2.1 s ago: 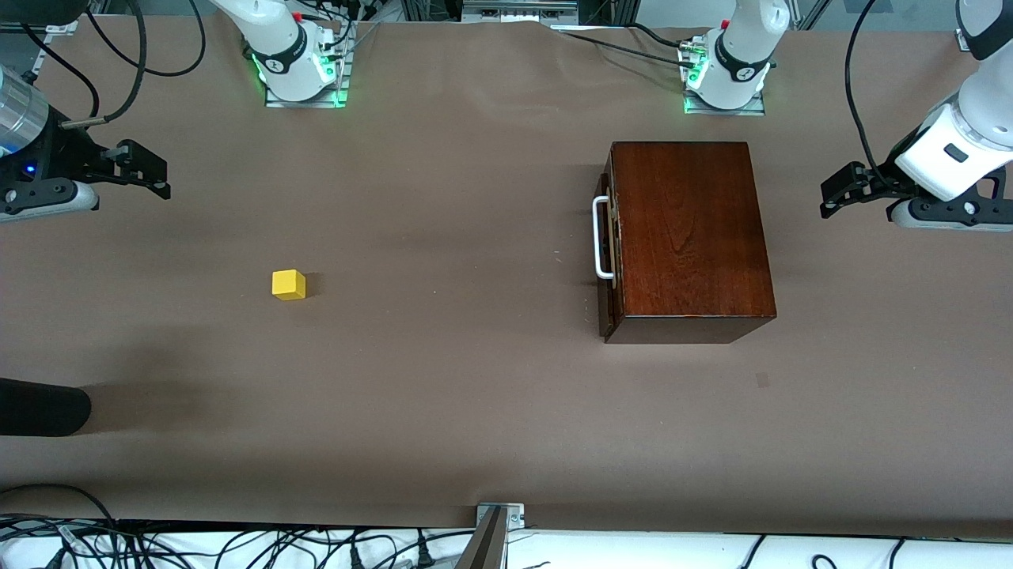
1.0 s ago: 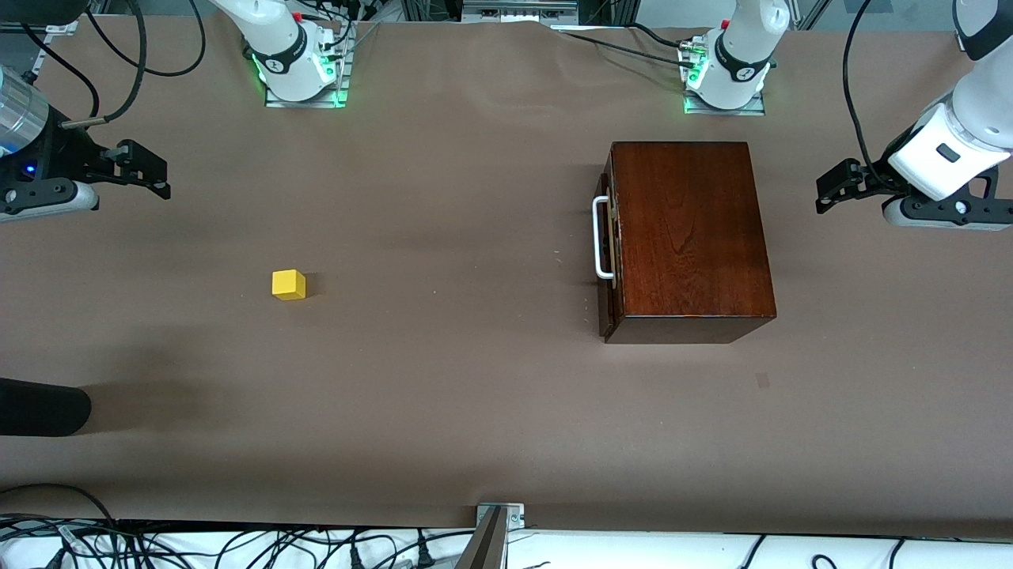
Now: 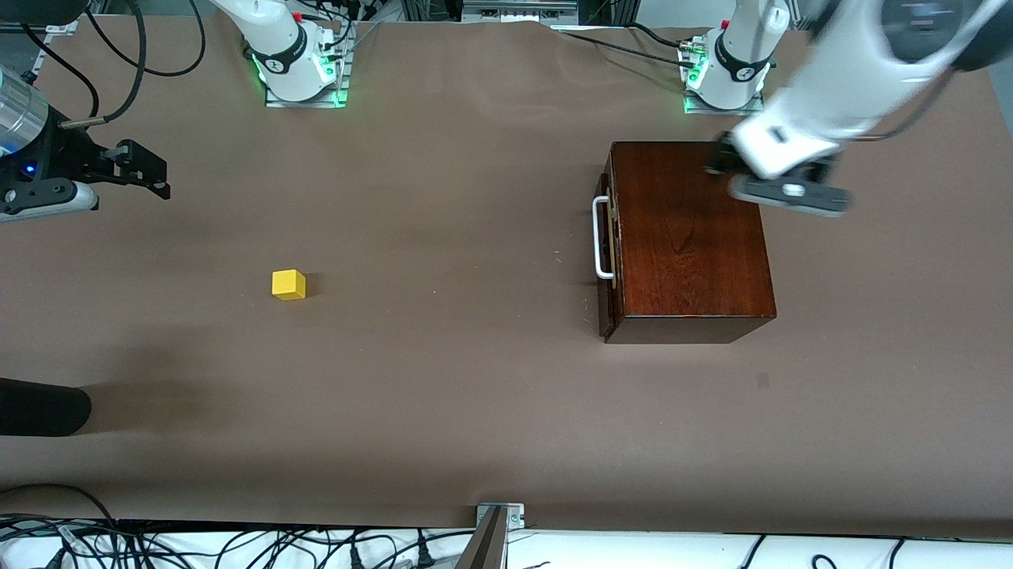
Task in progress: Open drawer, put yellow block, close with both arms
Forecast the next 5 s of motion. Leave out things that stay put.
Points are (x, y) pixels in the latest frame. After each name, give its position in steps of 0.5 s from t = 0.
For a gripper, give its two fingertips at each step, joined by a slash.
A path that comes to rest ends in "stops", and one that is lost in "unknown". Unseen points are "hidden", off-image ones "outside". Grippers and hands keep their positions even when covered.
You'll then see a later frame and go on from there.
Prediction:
wooden drawer with white handle: (674, 239) (674, 239) (674, 239) (674, 239) (674, 239) (674, 239) (666, 239) (643, 239) (624, 239) stops
robot's left gripper: (717, 174)/(776, 186) (597, 186)/(650, 196) (567, 203)/(615, 212) (560, 213)/(606, 221) (562, 225)/(607, 231) (558, 229)/(601, 233) (554, 232)/(597, 236) (524, 235)/(567, 237) (504, 236)/(547, 237) (505, 229)/(550, 230) (560, 222)/(616, 223)
robot's right gripper: (100, 204)/(166, 195) (100, 204)/(165, 195) (100, 204)/(165, 195) (100, 204)/(165, 195) (95, 219)/(162, 209) (104, 225)/(169, 215) (131, 242)/(191, 232) (168, 261)/(221, 251) (205, 278)/(253, 269) (251, 278)/(293, 273) (265, 275)/(306, 271)

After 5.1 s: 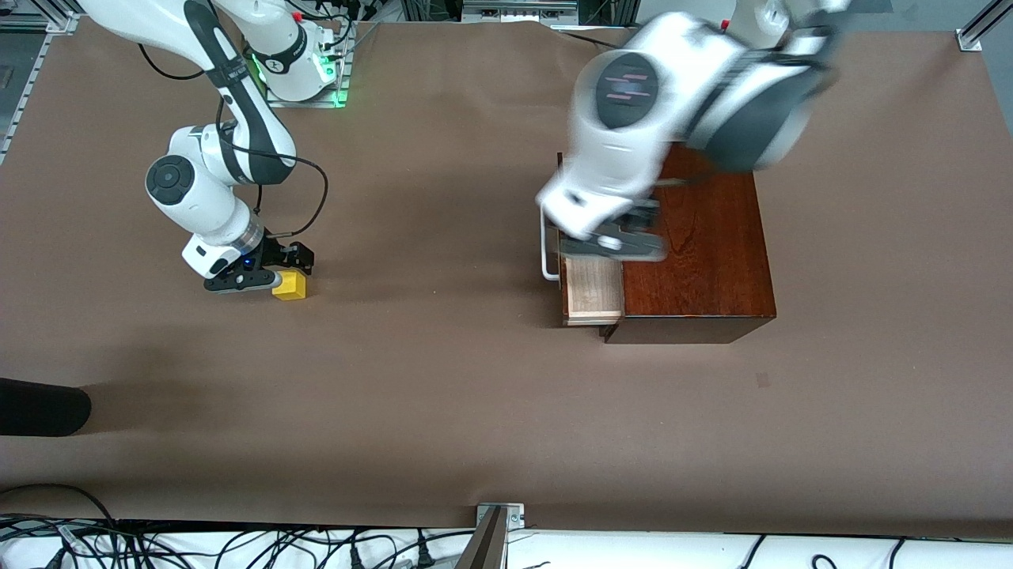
yellow block: (288, 284) (288, 284) (288, 284) (332, 276) (384, 267) (442, 252) (518, 222) (589, 195) (586, 209) (582, 223) (582, 229)
robot's left gripper: (577, 227)/(633, 228) (731, 254)/(794, 261) (813, 246)/(877, 252) (847, 228)/(911, 230) (850, 214)/(914, 216) stops
robot's right gripper: (265, 276)/(306, 272) (266, 284)/(306, 279) (271, 289)/(304, 286) (273, 300)/(297, 296) (304, 295)/(330, 287) (442, 252)/(464, 234) (555, 218)/(568, 196) (589, 210)/(593, 188) (585, 223)/(583, 201) (585, 235)/(581, 214) (585, 241)/(581, 220)

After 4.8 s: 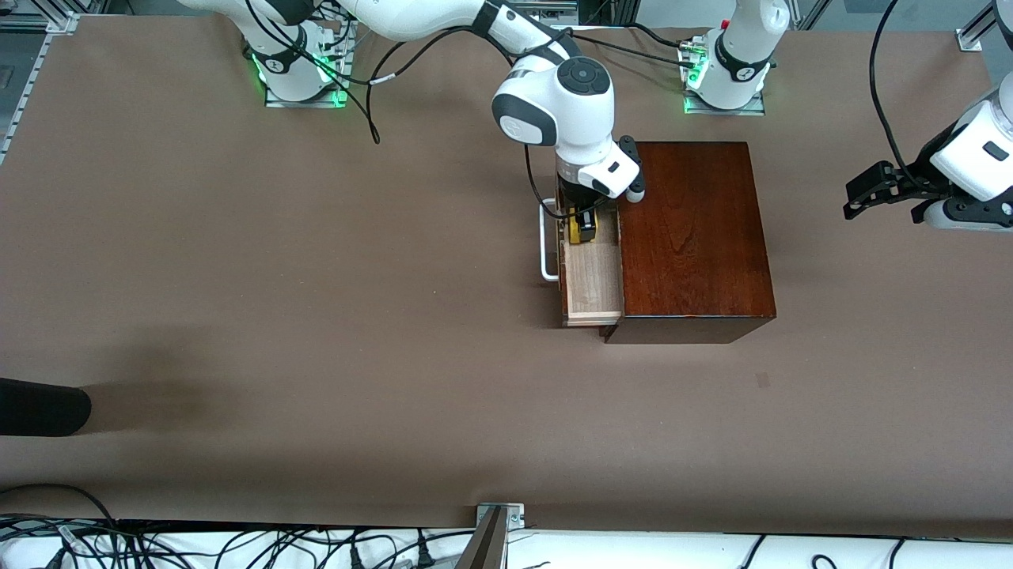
wooden drawer with white handle: (622, 239) (622, 239) (622, 239) (622, 239) (622, 239) (622, 239) (622, 239) (622, 239) (633, 239) (659, 239) (672, 239)
robot's left gripper: (850, 210)/(914, 214) (850, 210)/(914, 214) (850, 210)/(914, 214) (845, 208)/(909, 212) (753, 167)/(810, 191) (610, 157)/(647, 199) (520, 174)/(527, 218) (514, 210)/(510, 249) (552, 224)/(549, 266) (573, 223)/(570, 265) (593, 225)/(593, 269)
robot's right gripper: (585, 240)/(581, 219) (578, 248)/(574, 220) (577, 252)/(579, 210) (477, 262)/(495, 212) (261, 295)/(310, 244) (194, 238)/(255, 207) (162, 221)/(222, 200) (150, 223)/(211, 211) stops

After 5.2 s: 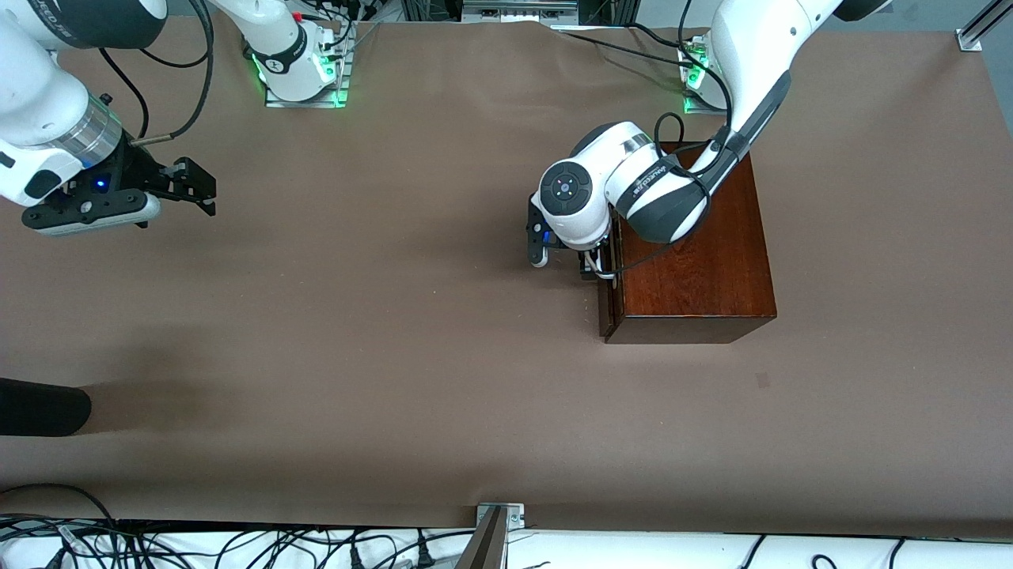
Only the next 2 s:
robot's left gripper: (592, 225)/(593, 268) (575, 197)/(583, 243) (704, 198)/(743, 244) (822, 218)/(882, 247) (837, 215)/(902, 220)

